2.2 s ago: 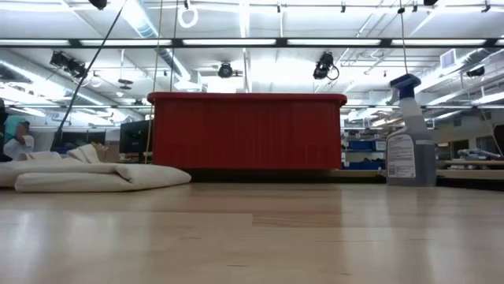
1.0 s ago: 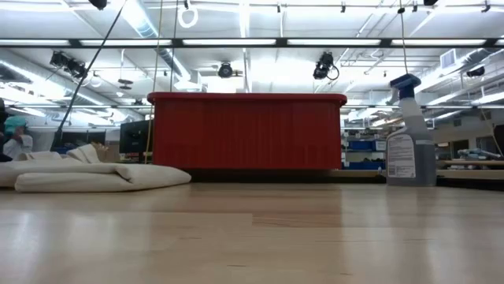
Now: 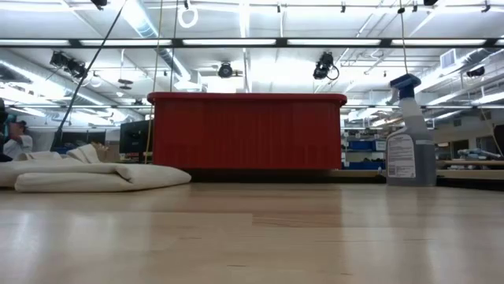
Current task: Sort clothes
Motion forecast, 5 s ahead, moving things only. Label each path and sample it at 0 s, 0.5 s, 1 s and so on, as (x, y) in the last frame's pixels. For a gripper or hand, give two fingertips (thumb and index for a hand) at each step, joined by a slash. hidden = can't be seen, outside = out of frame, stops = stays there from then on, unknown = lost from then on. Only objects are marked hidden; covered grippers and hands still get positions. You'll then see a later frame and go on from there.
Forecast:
robot's left gripper: outside outside outside outside (169, 9)/(171, 7) (170, 34)/(172, 32) (170, 32)/(172, 31) (193, 22)/(194, 21) (195, 26)/(196, 24) (205, 32)/(206, 30) (199, 25)/(200, 24)
robot's right gripper: outside outside outside outside outside (333, 7)/(335, 10) (310, 25)/(312, 29) (279, 9)/(280, 11) (268, 9)/(269, 10) (288, 17)/(289, 18) (279, 11)/(279, 12)

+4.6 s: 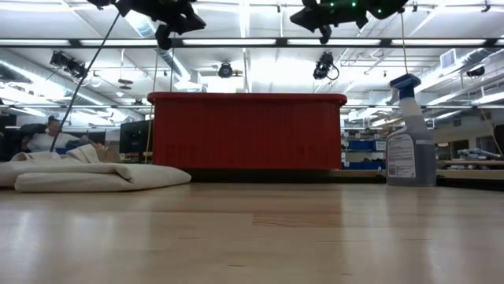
hand on the right: outside outside outside outside outside (455, 37)/(416, 33) (450, 48)/(431, 71) (450, 66)/(446, 101) (451, 94)/(407, 112) (451, 77)/(415, 82) (451, 61)/(423, 52)
robot's left gripper: (204, 32)/(205, 30) (200, 24)/(201, 22) (200, 19)/(201, 17) (196, 28)/(198, 27) (196, 35)/(198, 33) (197, 36)/(198, 34) (197, 39)/(198, 38) stops
robot's right gripper: (291, 19)/(291, 20) (272, 20)/(272, 21) (265, 63)/(265, 64) (266, 89)/(275, 97) (273, 118)/(284, 113) (267, 138)/(275, 127) (272, 147)/(277, 133) (277, 153)/(280, 139) (269, 146)/(276, 133) (273, 134)/(275, 131) (278, 142)/(279, 140)

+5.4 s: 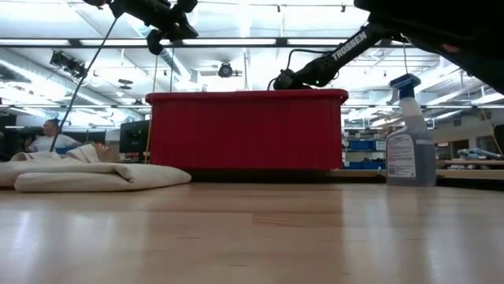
blue plaid garment: hidden hidden hidden hidden hidden hidden hidden hidden hidden (261, 97) (260, 82)
hand on the right: (451, 48)/(429, 28) outside (422, 33)/(432, 16) (465, 48)/(432, 17) outside outside outside outside outside outside outside
robot's left gripper: (197, 42)/(198, 41) (197, 42)/(198, 40) (197, 43)/(198, 41) (198, 41)/(199, 40) (208, 55)/(209, 55) (233, 103)/(239, 102) (243, 112)/(252, 113) (247, 116)/(255, 116) (245, 115)/(255, 117) (244, 114)/(256, 115) (245, 98)/(246, 98)
robot's right gripper: (284, 146)/(286, 144) (282, 125)/(292, 120) (274, 132)/(284, 127) (270, 140)/(277, 134) (272, 119)/(273, 118) (271, 117)/(271, 117) (269, 109)/(269, 109) (267, 105)/(267, 105) (258, 90)/(258, 90) (261, 74)/(261, 74) (263, 65)/(263, 65)

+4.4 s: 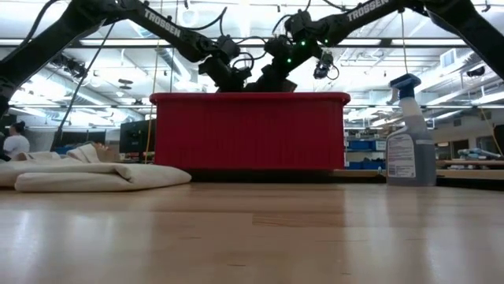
blue plaid garment: (261, 99) (260, 85) (259, 71) (256, 68) (252, 64) (250, 65) (267, 86) (272, 105) (269, 101) (260, 100) (251, 135)
robot's left gripper: (243, 115)/(256, 116) (248, 105)/(249, 105) (236, 68)/(237, 68) (235, 61)/(236, 61) (225, 57)/(225, 56) (216, 52)/(215, 51) (221, 74)/(221, 73) (212, 91)/(211, 90) (192, 89)/(191, 88) (153, 78)/(152, 76) (85, 90)/(49, 62)
robot's right gripper: (260, 77)/(261, 77) (261, 68)/(262, 68) (266, 58)/(267, 58) (263, 59)/(263, 59) (256, 56)/(256, 56) (259, 54)/(259, 54) (281, 63)/(281, 64) (285, 75)/(285, 75) (284, 77)/(283, 77) (284, 30)/(282, 32) (319, 45)/(298, 68)

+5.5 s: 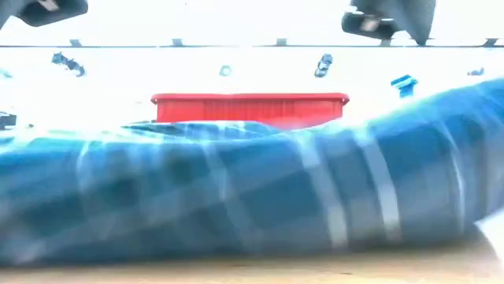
blue plaid garment: (256, 188) (256, 191) (253, 192) (209, 188) (95, 155) (72, 150) stops
robot's left gripper: (15, 64)/outside (149, 100)/(115, 77) (240, 164)/(244, 156) (170, 216)/(149, 232) (53, 212)/outside (91, 98)/(38, 82) (163, 1)/outside outside (218, 39)/(225, 17) (236, 57)/(243, 47) (236, 98)/(243, 93)
robot's right gripper: outside/(435, 44) (407, 85)/(384, 104) outside/(479, 143) (497, 44)/(472, 69) (462, 11)/(446, 40) (458, 6)/(442, 37) outside/(371, 0) outside (262, 14)/(271, 27) (289, 30)/(295, 37) (274, 65)/(281, 72)

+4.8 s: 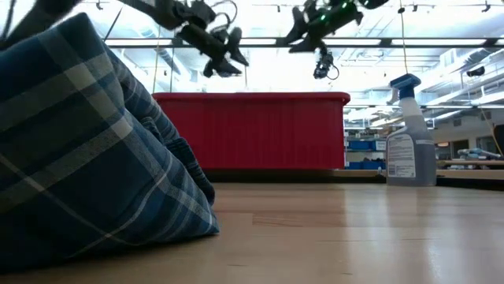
hand on the left: outside outside outside (110, 44)/(80, 7) (88, 39)/(63, 7) (91, 31)/(68, 15) (94, 23)/(72, 22) (87, 39)/(53, 33) (109, 52)/(71, 32) (128, 56)/(96, 22) (110, 46)/(79, 14)
hand on the right: outside outside (443, 29)/(480, 13) (442, 66)/(465, 55) (430, 12)/(437, 2) outside outside outside outside outside outside
robot's left gripper: (240, 78)/(247, 72) (235, 121)/(241, 116) (230, 136)/(238, 130) (233, 131)/(244, 122) (238, 145)/(249, 135) (259, 113)/(260, 99) (235, 119)/(240, 111) (224, 146)/(238, 135) (239, 147)/(248, 134) (244, 134)/(252, 121) (236, 135)/(245, 123)
robot's right gripper: (280, 47)/(287, 54) (266, 95)/(273, 101) (267, 120)/(275, 127) (272, 116)/(286, 129) (264, 103)/(277, 114) (262, 98)/(274, 104) (265, 101)/(278, 107) (265, 103)/(277, 109) stops

